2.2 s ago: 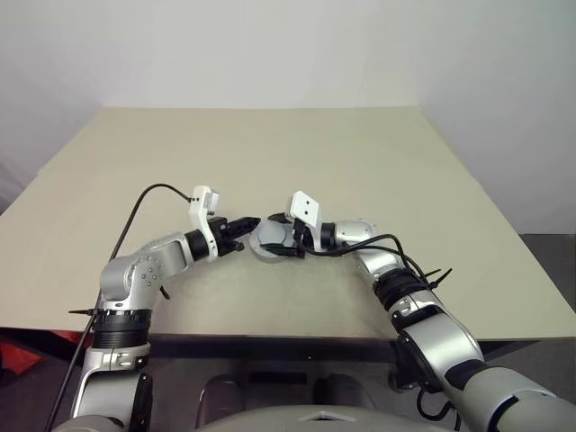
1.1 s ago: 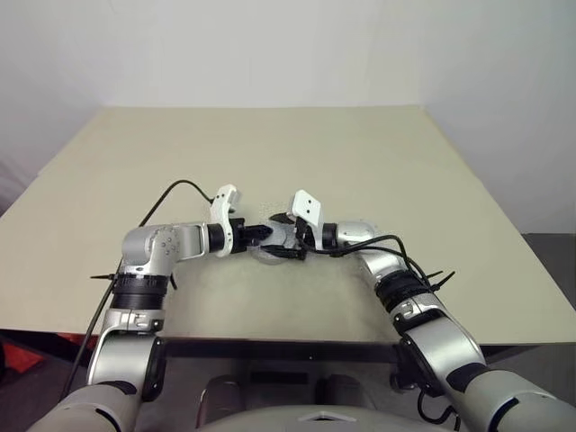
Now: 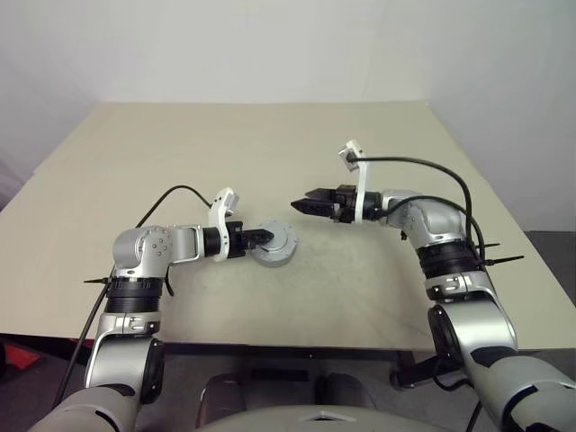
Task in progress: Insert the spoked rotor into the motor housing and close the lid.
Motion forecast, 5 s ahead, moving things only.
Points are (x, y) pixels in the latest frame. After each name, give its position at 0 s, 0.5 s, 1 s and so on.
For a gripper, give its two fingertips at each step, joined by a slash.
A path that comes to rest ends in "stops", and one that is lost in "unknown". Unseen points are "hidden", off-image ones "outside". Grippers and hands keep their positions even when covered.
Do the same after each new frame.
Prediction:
grey round motor housing with lid: (274, 244) (277, 243) (276, 242) (272, 241) (265, 241) (265, 241) (265, 241) (264, 238) (260, 233) (261, 214) (262, 193)
left gripper: (275, 235)/(267, 244) (274, 235)/(267, 244) (269, 236)/(264, 244) (266, 234)/(261, 243) (262, 229)/(256, 239) (260, 227)/(255, 238) (258, 225)/(254, 236) (255, 224)/(251, 235) (251, 222)/(246, 231) (243, 215)/(239, 221) (228, 208)/(225, 214)
right gripper: (291, 203)/(304, 194) (290, 224)/(298, 226) (287, 235)/(292, 241) (271, 229)/(278, 239) (263, 222)/(270, 235) (264, 226)/(271, 237) (266, 230)/(272, 239) (265, 228)/(271, 238) (263, 221)/(269, 233) (265, 202)/(268, 215) (267, 180)/(267, 196)

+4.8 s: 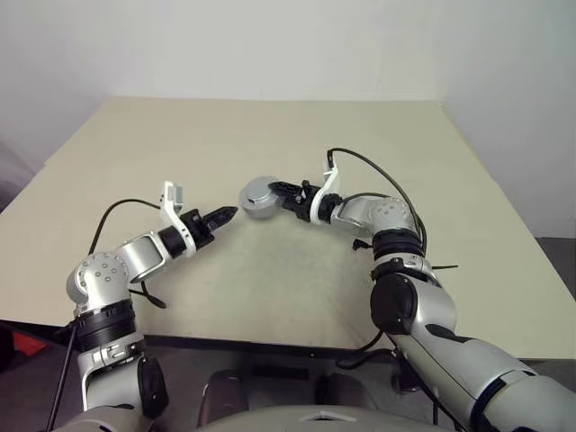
grey round motor housing with lid: (263, 197) (259, 186) (249, 177) (249, 174) (248, 179) (245, 182) (246, 183) (237, 189) (190, 202) (160, 218) (150, 225)
left gripper: (238, 208)/(234, 213) (220, 206)/(217, 213) (226, 195)/(222, 208) (232, 189)/(235, 206) (239, 183)/(243, 201) (241, 176)/(244, 196) (242, 174)/(246, 193) (233, 179)/(235, 198) (186, 193)/(190, 213) (156, 207)/(162, 226) (147, 214)/(153, 233)
right gripper: (267, 185)/(267, 200) (266, 173)/(265, 190) (258, 165)/(257, 182) (259, 161)/(258, 179) (257, 165)/(257, 183) (253, 168)/(254, 186) (253, 168)/(255, 187) (255, 167)/(262, 189) (267, 166)/(279, 185) (264, 169)/(278, 188) (263, 171)/(277, 189)

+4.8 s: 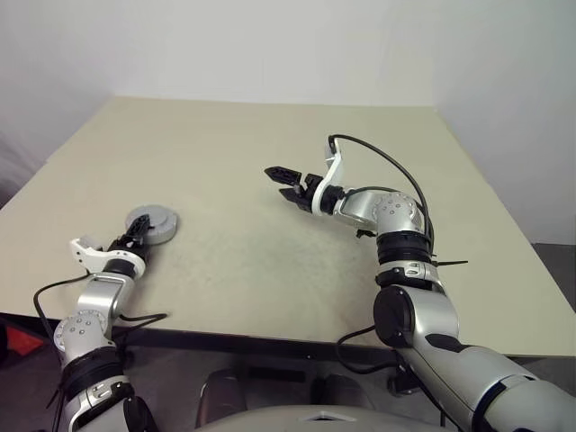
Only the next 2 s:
grey round motor housing with lid: (151, 225) (150, 227) (152, 235) (165, 232) (163, 233)
left gripper: (148, 214)/(154, 232) (145, 216)/(152, 236) (143, 227)/(149, 253) (214, 236)/(206, 258) (234, 228)/(213, 230)
right gripper: (264, 170)/(278, 189) (263, 171)/(276, 190) (262, 173)/(276, 191) (270, 191)/(281, 200) (303, 215)/(314, 206)

